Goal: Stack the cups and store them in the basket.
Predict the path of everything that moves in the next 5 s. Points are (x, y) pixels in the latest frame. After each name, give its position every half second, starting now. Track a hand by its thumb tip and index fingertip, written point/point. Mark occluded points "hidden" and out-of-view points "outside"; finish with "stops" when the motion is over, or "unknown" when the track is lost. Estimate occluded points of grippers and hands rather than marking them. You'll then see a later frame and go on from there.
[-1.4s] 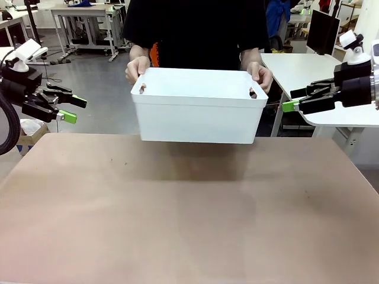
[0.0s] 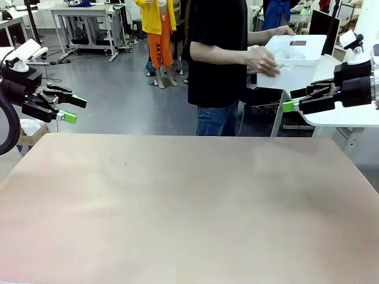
white plastic basket: (291, 62) (306, 47) (309, 51) (317, 58) (321, 63) (323, 67) stops
hand on the left: (274, 57)/(278, 66) (298, 43)/(301, 50) (310, 46)/(312, 53) (324, 54)/(326, 60) (329, 60)/(330, 67) (333, 64)/(333, 72) (333, 65)/(333, 73) (325, 68)/(325, 75) (305, 75)/(304, 80) (287, 86)/(284, 92) (268, 98)/(264, 104)
hand on the right: (294, 34)/(290, 37) (297, 23)/(301, 24) (292, 30)/(294, 33) (303, 37)/(304, 40) (308, 43)/(308, 47) (312, 47)/(311, 51) (312, 49)/(311, 52) (304, 52)/(301, 55) (285, 57)/(282, 60) outside outside

